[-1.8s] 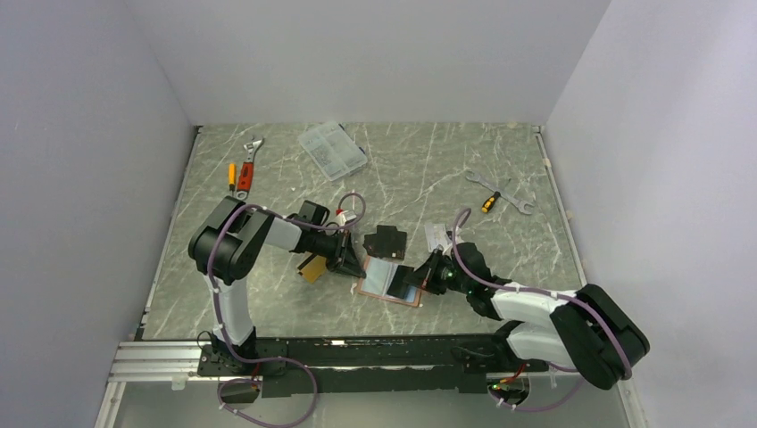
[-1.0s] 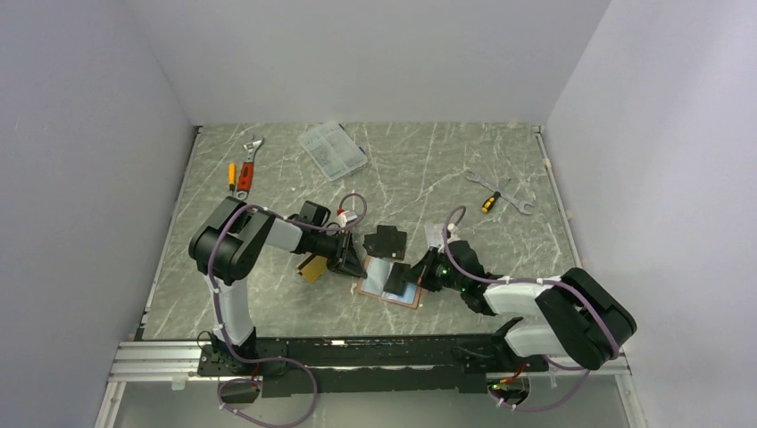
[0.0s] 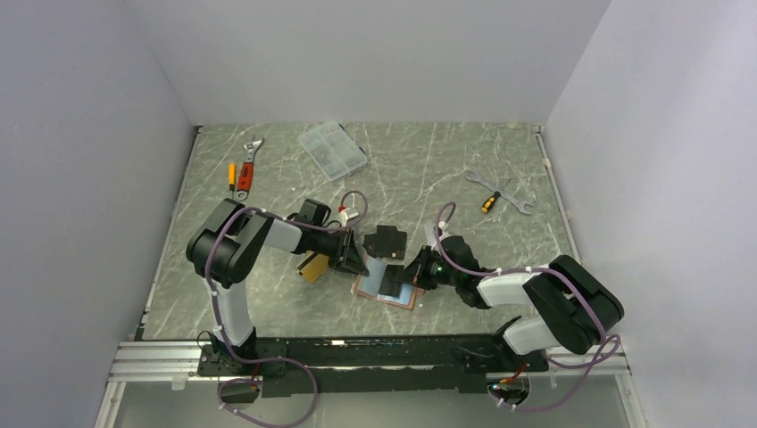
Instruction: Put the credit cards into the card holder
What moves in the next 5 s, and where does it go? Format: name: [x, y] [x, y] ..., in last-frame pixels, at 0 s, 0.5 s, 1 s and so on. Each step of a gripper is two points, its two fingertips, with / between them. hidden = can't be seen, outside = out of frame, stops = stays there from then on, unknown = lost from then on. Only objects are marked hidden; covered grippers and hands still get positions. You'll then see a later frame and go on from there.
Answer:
robot's right gripper: [396, 277]/[396, 277] [402, 271]/[402, 271] [407, 267]/[408, 267] [405, 267]/[405, 267] [403, 269]/[403, 269] [398, 269]/[398, 269] [397, 269]/[397, 269] [396, 270]/[397, 270] [395, 271]/[395, 271] stops

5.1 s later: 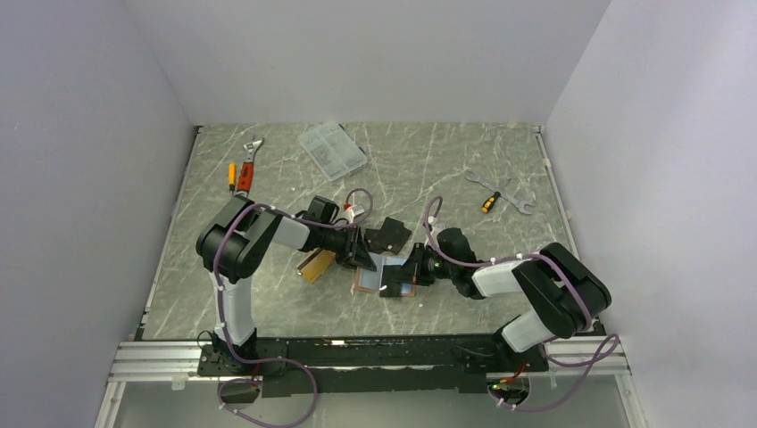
brown card holder with blue sleeves: [384, 275] [386, 275] [390, 271] [391, 290] [390, 291] [390, 291] [391, 291] [391, 292] [394, 290] [400, 288] [402, 288]
black credit card: [392, 281] [394, 283] [399, 276] [400, 270] [401, 280] [402, 277] [404, 276] [406, 278] [411, 273] stops
robot's left gripper: [373, 269]/[375, 268] [370, 267]/[372, 265] [364, 268]/[368, 267] [363, 286]/[365, 287] [360, 249]/[371, 260] [301, 138]/[325, 169] [319, 222]/[328, 253] [355, 258]/[347, 290] [377, 285]/[364, 304] [376, 288]/[367, 299] [391, 287]/[385, 300]
robot's right gripper: [392, 278]/[393, 278] [398, 278]/[398, 278] [402, 270]/[402, 270] [403, 264]/[403, 264] [406, 275]/[406, 275] [406, 272]/[406, 272] [408, 269]/[408, 269] [411, 275]/[411, 275] [416, 268]/[416, 268] stops

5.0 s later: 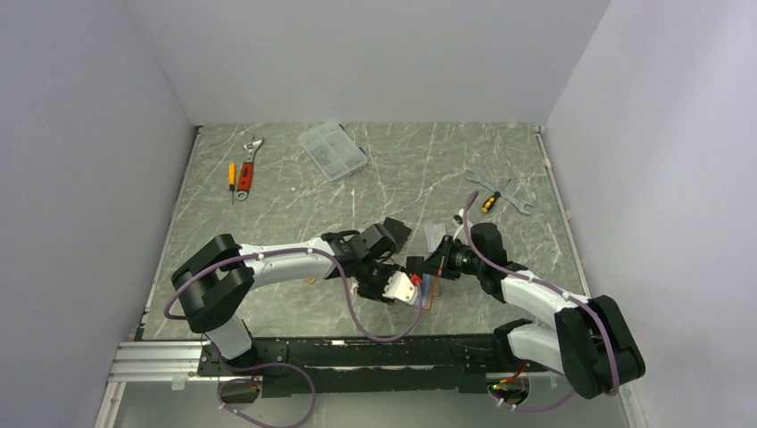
black credit card: [415, 270] [413, 275] [408, 267] [405, 265] [402, 265] [399, 270] [402, 278] [401, 279] [398, 279] [393, 280] [392, 280]
robot's left gripper: [390, 285]/[384, 299] [384, 263]/[374, 280] [379, 275]/[371, 287] [375, 278]/[365, 293] [372, 281]/[360, 295] [378, 282]/[368, 293] [375, 287]/[369, 293] stops
robot's right gripper: [418, 267]/[418, 268] [418, 271]/[418, 272] [411, 260]/[411, 260] [409, 260]/[409, 260] [405, 261]/[405, 261] [401, 266]/[401, 266] [405, 274]/[405, 274] [404, 274]/[404, 274] [399, 275]/[399, 275] [387, 275]/[396, 275] [381, 276]/[395, 275]

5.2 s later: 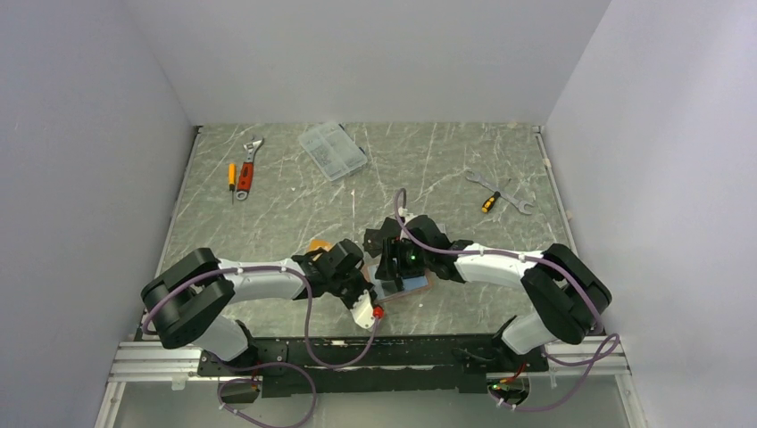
robot's left gripper: [371, 288]/[370, 289] [367, 287]/[366, 287] [373, 282]/[373, 282] [371, 285]/[371, 285] [373, 286]/[373, 286] [372, 282]/[372, 282] [369, 272]/[369, 272] [370, 285]/[370, 285] [370, 278]/[370, 278] [392, 200]/[392, 209] [410, 218]/[414, 224]
robot's right gripper: [376, 276]/[394, 274] [381, 280]/[402, 278] [374, 286]/[399, 281] [399, 272]/[406, 271] [404, 281]/[404, 281] [397, 288]/[398, 288] [403, 282]/[404, 282] [398, 291]/[399, 291] [398, 280]/[405, 279] [437, 222]/[458, 229] [439, 231]/[461, 241]

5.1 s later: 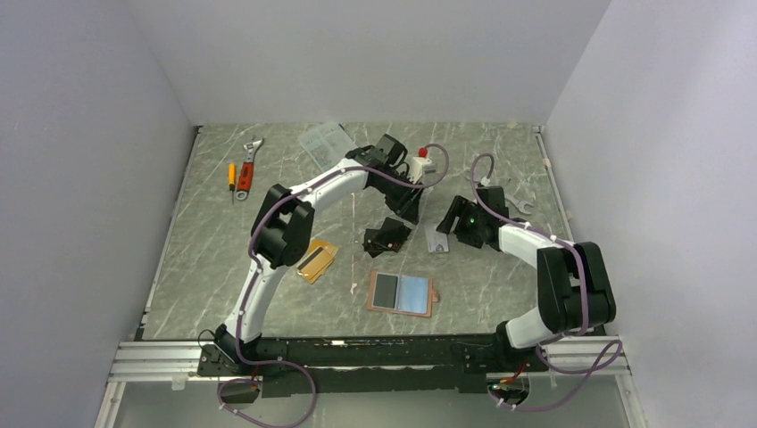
robot's left gripper: [414, 218]/[419, 223] [421, 224]/[425, 234] [417, 229]/[421, 238] [417, 229]/[420, 238] [420, 229]/[423, 238] [426, 226]/[429, 236] [431, 229]/[433, 239] [437, 234]/[439, 245] [427, 230]/[430, 239] [427, 229]/[429, 238] [415, 214]/[422, 224]
robot's right gripper: [438, 229]/[458, 238] [434, 225]/[447, 231] [427, 228]/[439, 234] [428, 229]/[439, 236] [433, 234]/[443, 242] [437, 237]/[445, 245] [438, 240]/[446, 248] [443, 246]/[449, 253] [447, 249]/[448, 250] [450, 250]/[451, 251] [447, 241]/[447, 241]

